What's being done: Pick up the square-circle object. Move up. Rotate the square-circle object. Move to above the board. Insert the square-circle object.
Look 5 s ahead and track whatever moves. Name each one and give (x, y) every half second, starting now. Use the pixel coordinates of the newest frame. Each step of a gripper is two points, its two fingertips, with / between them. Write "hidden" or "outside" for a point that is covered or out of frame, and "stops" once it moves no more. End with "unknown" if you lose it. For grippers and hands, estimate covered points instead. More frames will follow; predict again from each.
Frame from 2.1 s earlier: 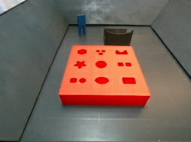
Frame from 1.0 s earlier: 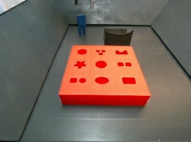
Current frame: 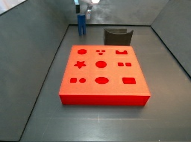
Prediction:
blue square-circle peg: (81, 25) (81, 25) (82, 25) (82, 25) (82, 24) (81, 18) (82, 12) (82, 5) (82, 0) stops
gripper: (88, 19)/(79, 14) (87, 24)/(80, 18) (87, 28)/(80, 22) (84, 26)/(81, 23) (84, 25)/(81, 23) (84, 20)/(81, 18) (85, 13)/(82, 11) (86, 1)/outside outside outside outside

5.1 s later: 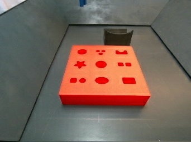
blue square-circle peg: (82, 0) (82, 3) (82, 6) (83, 12) (83, 23) (84, 31) (84, 33) stops
gripper: outside outside outside (88, 10)/(79, 10) (89, 23)/(80, 23) (92, 32)/(77, 32) (94, 24)/(76, 24) (94, 14)/(74, 14) (93, 16)/(75, 13) (91, 17)/(77, 12) (88, 18)/(80, 12)

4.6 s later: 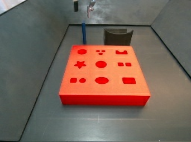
blue square-circle peg: (84, 33) (84, 33) (84, 33) (84, 33) (86, 28) (90, 21) (93, 13) (94, 1) (93, 0) hidden hidden
gripper: (90, 17)/(78, 12) (87, 18)/(81, 12) (84, 18)/(84, 12) (83, 24)/(84, 17) (84, 36)/(84, 28) (89, 28)/(89, 24) (94, 13)/(94, 9) outside outside outside outside

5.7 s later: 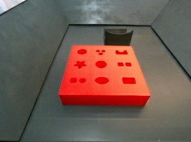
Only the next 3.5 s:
blue square-circle peg: hidden (90, 15) (85, 27) (82, 43) (81, 54) (77, 62) (75, 64) (73, 65)
gripper: outside (104, 1)/outside (93, 33)/(76, 32) (92, 52)/(77, 51) (91, 64)/(77, 64) (86, 65)/(71, 65) (89, 65)/(74, 65) (84, 67)/(69, 66)

